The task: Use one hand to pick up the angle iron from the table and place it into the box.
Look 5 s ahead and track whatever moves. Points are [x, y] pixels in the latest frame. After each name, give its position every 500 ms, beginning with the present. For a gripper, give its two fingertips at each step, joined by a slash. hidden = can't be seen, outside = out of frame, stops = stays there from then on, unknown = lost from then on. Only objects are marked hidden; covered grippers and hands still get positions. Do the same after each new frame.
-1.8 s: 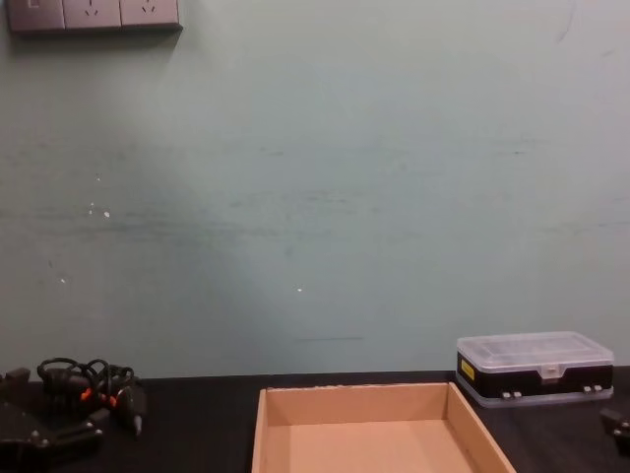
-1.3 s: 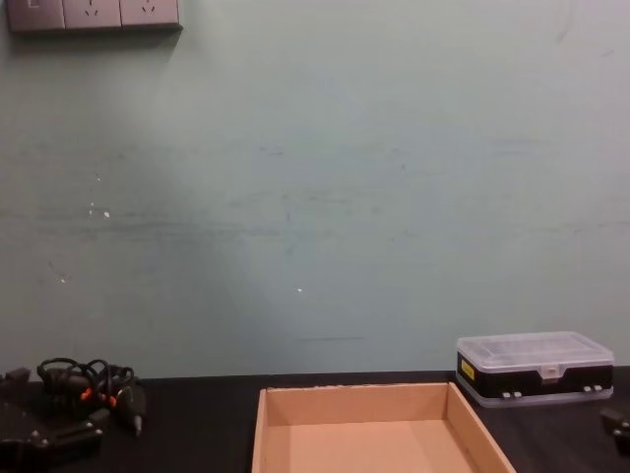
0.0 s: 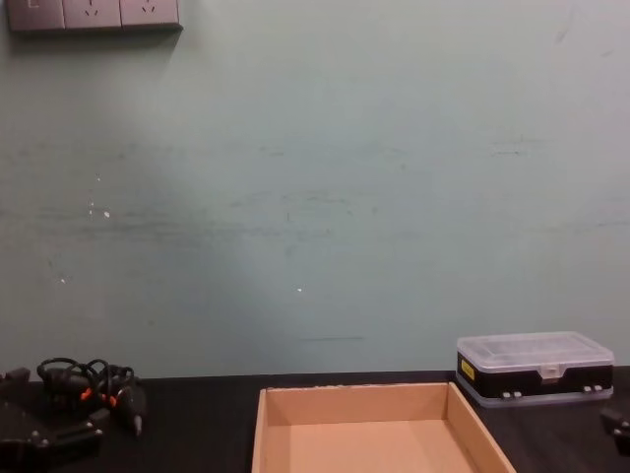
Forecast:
silver angle iron bracket: hidden hidden hidden hidden hidden hidden hidden hidden hidden [452, 386] [416, 388]
robot's right gripper: [610, 421]/outside [628, 430]/outside outside outside outside outside outside outside outside [480, 360]/[485, 357] [435, 365]/[441, 363]

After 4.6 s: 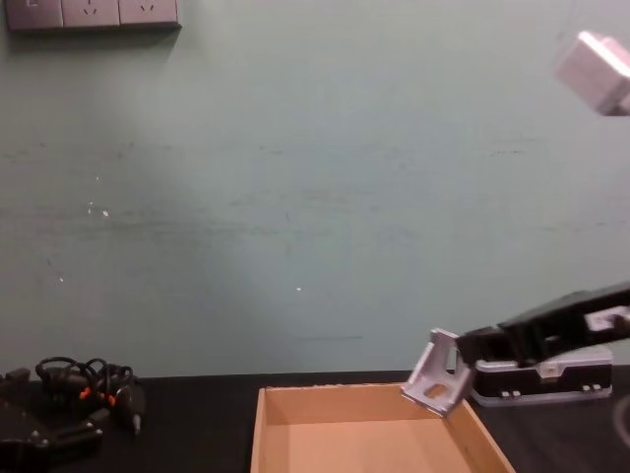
silver angle iron bracket: [440, 374] [411, 391] [413, 402] [419, 426] [424, 440] stops
robot's right gripper: [465, 348]/[470, 345] [427, 371]/[433, 369] [422, 384]/[428, 381] [426, 389]/[434, 385] [408, 395]/[444, 378] [396, 401]/[456, 373] [400, 399]/[460, 369] [440, 410]/[499, 376] outside/[538, 442] outside outside

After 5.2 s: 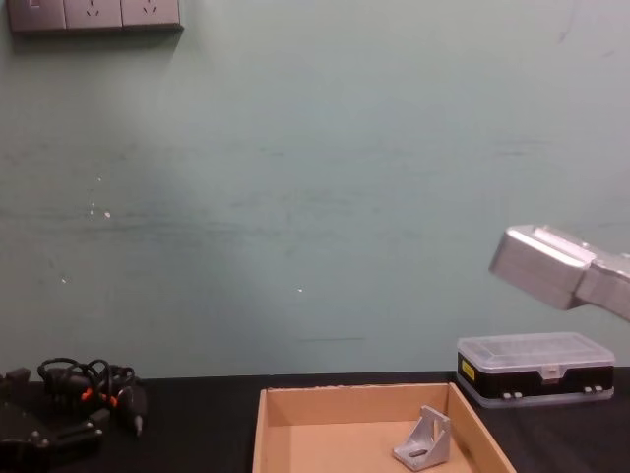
silver angle iron bracket: hidden hidden hidden hidden hidden hidden [414, 471] [368, 418] [352, 416] [367, 434] [375, 454]
robot's right gripper: outside outside outside outside outside outside outside [393, 416]/[398, 413] [369, 416]/[375, 413] [382, 433]/[387, 431] [378, 434]/[390, 428]

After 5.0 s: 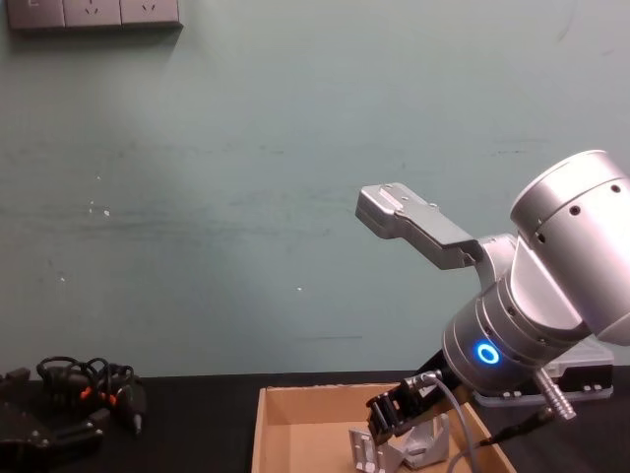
robot's right gripper: [378, 434]/[390, 428] [360, 443]/[403, 424] [347, 439]/[416, 407] outside/[488, 467] outside outside outside outside outside outside outside

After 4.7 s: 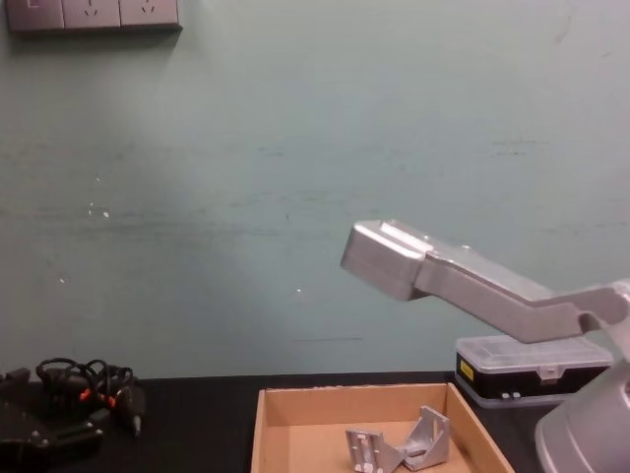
silver angle iron bracket: hidden hidden hidden hidden hidden hidden [342, 448] [339, 450] [335, 451] [334, 456] [338, 464]
robot's right gripper: outside outside outside outside outside outside [367, 434]/[373, 431] [367, 404]/[372, 401] [357, 419]/[362, 416] [349, 434]/[353, 430] [339, 438]/[359, 424]

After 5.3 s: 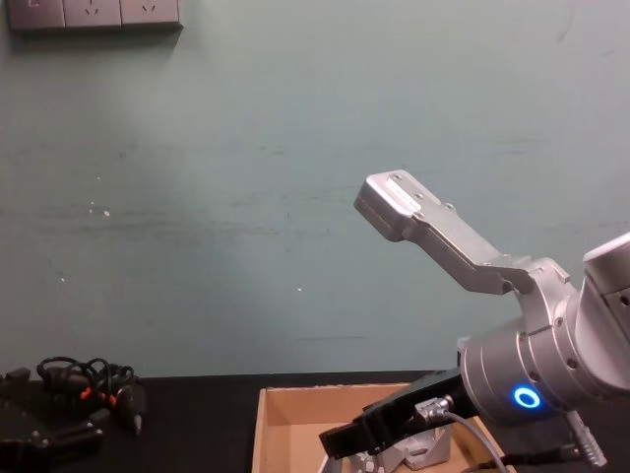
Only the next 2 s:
robot's right gripper: [329, 444]/[367, 419] [327, 447]/[390, 406] [397, 409]/[461, 371] [413, 398]/[485, 356] [410, 398]/[483, 356]

